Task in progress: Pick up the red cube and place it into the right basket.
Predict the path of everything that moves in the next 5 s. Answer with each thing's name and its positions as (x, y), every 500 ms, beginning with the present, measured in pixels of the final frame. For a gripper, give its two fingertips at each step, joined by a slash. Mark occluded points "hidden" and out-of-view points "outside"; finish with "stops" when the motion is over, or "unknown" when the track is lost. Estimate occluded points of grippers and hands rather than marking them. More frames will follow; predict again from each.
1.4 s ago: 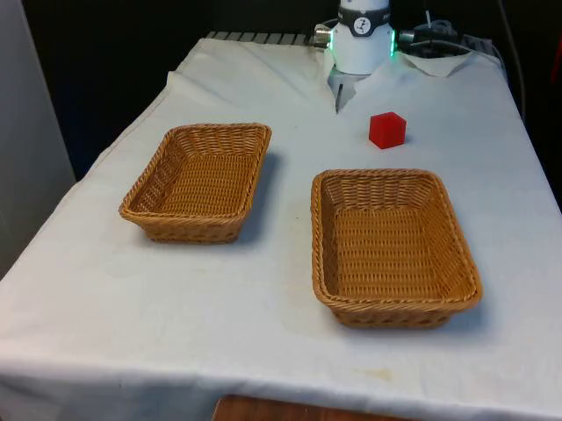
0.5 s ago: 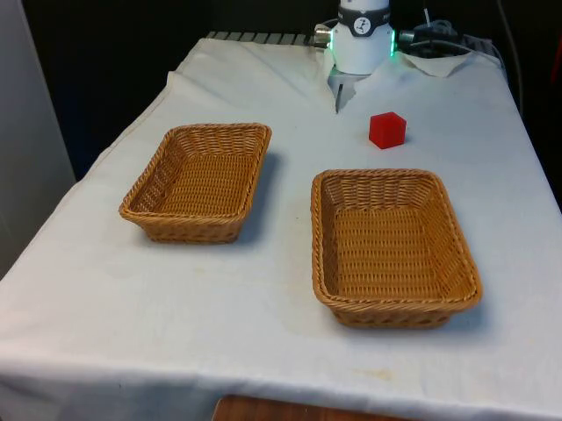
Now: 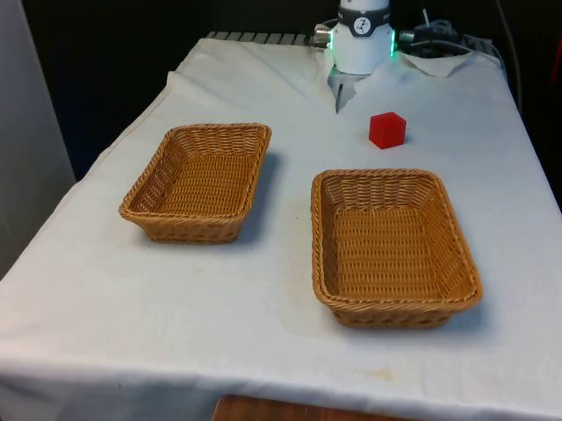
black two-finger gripper: outside outside outside (340, 27)/(397, 22) (347, 54)/(400, 49) (351, 77)/(403, 70) (362, 96)/(411, 88) (373, 112)/(419, 103) (372, 124)/(417, 116) (373, 133)/(414, 125) (378, 136)/(409, 130)

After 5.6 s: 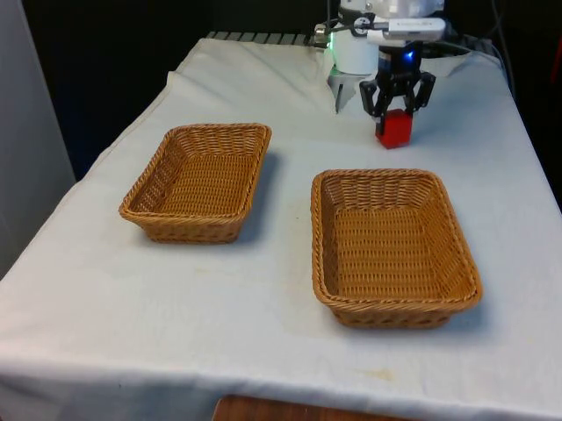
red cube: (393, 128) (396, 111) (390, 104) (384, 98) (372, 102) (354, 105) (335, 107) (317, 109) (294, 110) (273, 110) (247, 112)
black two-finger gripper: (378, 134)/(409, 127) (380, 118)/(413, 112) (374, 112)/(408, 106) (367, 106)/(402, 100) (356, 108)/(391, 105) (337, 111)/(372, 109) (318, 113)/(353, 112) (300, 114)/(335, 115) (277, 115)/(311, 117) (255, 114)/(290, 117) (230, 115)/(264, 119)

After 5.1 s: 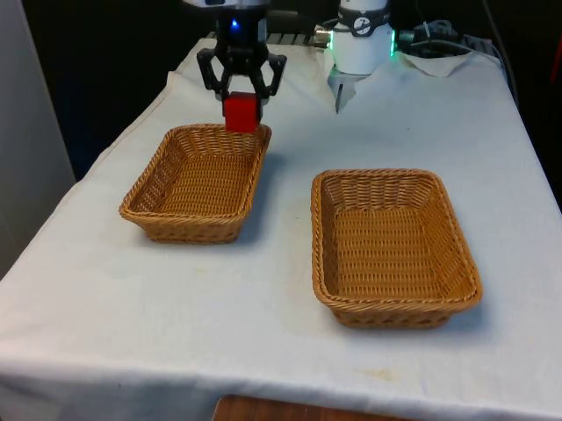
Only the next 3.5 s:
red cube: (241, 112) (225, 139) (210, 148) (197, 161) (191, 173) stops
black two-finger gripper: (225, 116)/(259, 120) (207, 142)/(241, 148) (192, 150)/(227, 156) (179, 158)/(216, 166) (170, 161)/(216, 171) (167, 147)/(222, 157) (182, 124)/(239, 134) (204, 109)/(265, 118)

